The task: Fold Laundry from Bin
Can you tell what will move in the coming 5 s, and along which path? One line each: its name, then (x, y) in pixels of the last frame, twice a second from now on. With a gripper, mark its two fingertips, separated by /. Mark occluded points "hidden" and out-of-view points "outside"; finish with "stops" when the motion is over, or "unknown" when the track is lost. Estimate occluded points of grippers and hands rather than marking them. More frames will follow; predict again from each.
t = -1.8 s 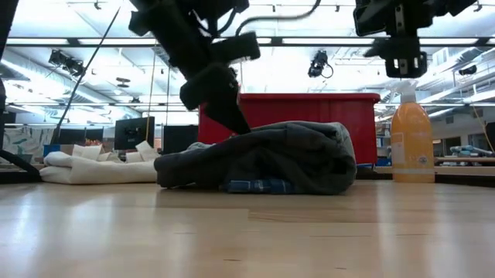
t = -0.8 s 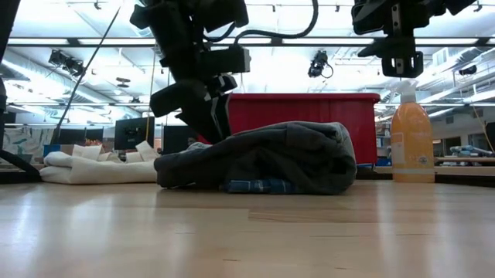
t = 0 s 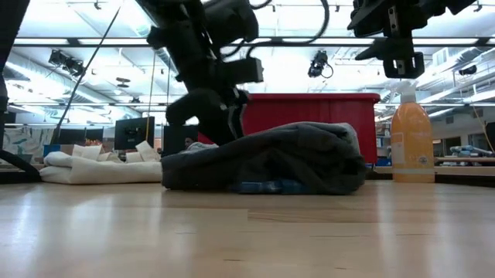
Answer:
light gray garment: (275, 141) (283, 135) (282, 129) (282, 133) (284, 136) (286, 137) (286, 134) (286, 137) (285, 134) (283, 130) (282, 126)
dark gray folded garment: (273, 161) (281, 161) (281, 161) (281, 161) (283, 161) (287, 161) (287, 161) (287, 162) (285, 162) stops
blue plaid garment: (281, 185) (288, 184) (288, 184) (288, 184) (292, 184) (298, 184) (298, 184) (299, 184) (298, 184) stops
robot's left gripper: (246, 154)/(240, 158) (257, 131)/(257, 131) (263, 114)/(263, 114) (266, 108)/(266, 107) (277, 118)/(279, 125) (283, 130)/(287, 141) (287, 133)/(289, 139) (288, 146)/(292, 152) (281, 118)/(282, 118) (282, 109)/(283, 109) (275, 135)/(292, 124)
robot's right gripper: (351, 29)/(358, 58) (367, 15)/(375, 46) (337, 26)/(347, 61) (327, 25)/(340, 64) (328, 16)/(340, 58) (329, 10)/(340, 53) (331, 4)/(343, 48) (330, 4)/(342, 48) outside/(362, 28) (348, 27)/(361, 67) (325, 79)/(339, 109)

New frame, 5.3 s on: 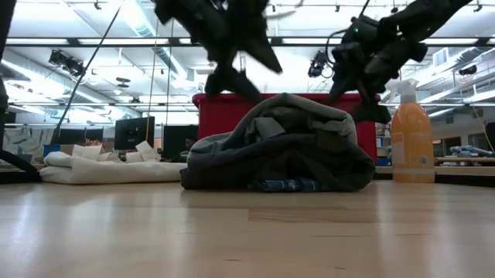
light gray garment: (282, 124) (282, 124) (280, 128) (271, 125) (265, 115) (267, 117) (268, 120) (266, 122) (255, 127) (221, 123) (200, 120)
dark gray folded garment: (282, 162) (282, 162) (281, 162) (274, 159) (268, 151) (257, 157) (258, 158) (255, 160) (249, 163) stops
blue plaid garment: (295, 183) (295, 183) (294, 183) (294, 184) (290, 184) (270, 186) (269, 186) (264, 186) (256, 187) (258, 189) (259, 191)
robot's left gripper: (265, 101)/(282, 73) (257, 114)/(276, 97) (236, 153)/(258, 145) (237, 153)/(258, 145) (254, 114)/(272, 96) (198, 134)/(207, 127) (245, 80)/(261, 57) (316, 98)/(346, 66) (301, 142)/(338, 125) (216, 124)/(230, 80) (285, 65)/(302, 32)
robot's right gripper: (325, 103)/(339, 127) (352, 137)/(371, 163) (332, 151)/(350, 176) (315, 110)/(322, 131) (317, 82)/(322, 103) (343, 80)/(353, 104) (344, 79)/(353, 104) (344, 89)/(352, 111) (364, 92)/(372, 114) (355, 78)/(360, 100) (359, 70)/(362, 93)

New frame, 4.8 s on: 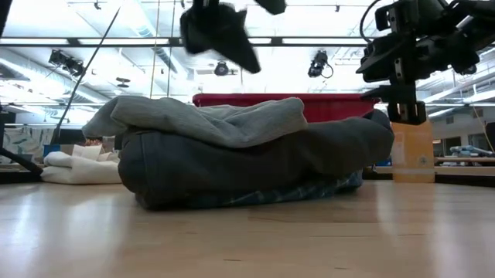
light gray garment: (201, 120) (199, 119) (205, 112) (213, 90) (213, 75) (216, 62) (222, 60) (229, 59) (255, 64) (294, 83) (313, 126)
dark gray folded garment: (249, 160) (250, 160) (251, 160) (251, 160) (251, 160) (251, 160) (251, 160) (252, 160) (255, 161) stops
blue plaid garment: (259, 191) (259, 191) (259, 191) (259, 191) (259, 191) (259, 191) (259, 191) (259, 192) (255, 193) (249, 192) (248, 192)
robot's left gripper: (256, 71)/(278, 11) (285, 115)/(300, 119) (290, 127)/(300, 131) (291, 43)/(293, 42) (268, 26)/(269, 25) (272, 3)/(273, 2) outside outside outside outside outside
robot's right gripper: (358, 73)/(362, 96) (358, 70)/(362, 93) (362, 66)/(366, 91) (355, 13)/(353, 40) (334, 57)/(339, 83) (300, 38)/(310, 86) (270, 62)/(283, 105) (239, 59)/(247, 104) (249, 89)/(260, 132) (254, 121)/(264, 145) (257, 106)/(259, 110)

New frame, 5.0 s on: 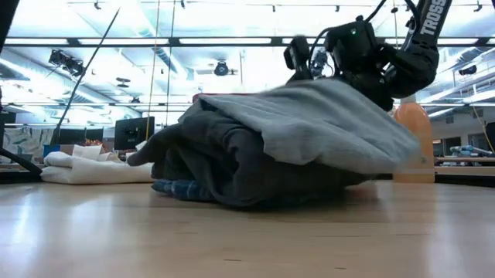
light gray garment: (313, 126) (290, 90) (300, 65) (290, 40) (296, 58) (299, 69) hidden hidden hidden hidden hidden
robot's left gripper: outside outside outside outside outside (223, 23)/(223, 23) (217, 29)/(217, 28) stops
robot's right gripper: (257, 106)/(259, 110) (262, 56)/(262, 58) (285, 24)/(284, 26) (286, 7)/(286, 9) (300, 18)/(300, 19) (301, 58)/(301, 59) (298, 88)/(298, 89) (287, 111)/(288, 112) (275, 118)/(280, 124) (300, 116)/(314, 125) (300, 114)/(313, 121)

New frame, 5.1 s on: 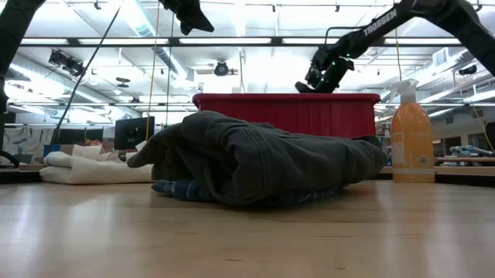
robot's left gripper: (214, 31)/(214, 31) (214, 31)/(214, 30) (220, 25)/(220, 25) (220, 26)/(220, 26) (221, 26)/(221, 25) (233, 43)/(233, 43) (254, 20)/(254, 20) outside outside (263, 71)/(263, 71) (187, 111)/(187, 108)
robot's right gripper: (300, 113)/(312, 118) (307, 117)/(313, 114) (307, 134)/(311, 130) (320, 134)/(320, 133) (323, 130)/(325, 127) (288, 65)/(293, 66) (303, 12)/(308, 17) outside outside outside outside

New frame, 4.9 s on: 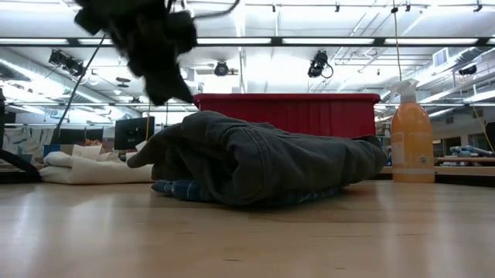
dark gray folded garment: (260, 158) (260, 158) (260, 158) (259, 159) (256, 158) (247, 141) (233, 113) (223, 94) (231, 94) (234, 97) (260, 133)
blue plaid garment: (248, 192) (248, 192) (248, 192) (249, 193) (250, 194) (256, 181) (266, 160) (271, 145) (276, 149) (286, 176) (299, 188)
robot's left gripper: (195, 98)/(195, 97) (214, 91)/(214, 71) (219, 124)/(222, 101) (209, 163)/(217, 150) (203, 186)/(213, 173) (212, 181)/(222, 166) (211, 182)/(221, 164) (210, 181)/(220, 163) stops
robot's right gripper: outside (340, 21)/(350, 41) (382, 115)/(418, 155) (351, 127)/(395, 175) (319, 129)/(356, 169) (335, 124)/(384, 179) (271, 84)/(298, 148) (248, 29)/(268, 90) (257, 11)/(292, 71) outside/(279, 48) (285, 83)/(324, 131)

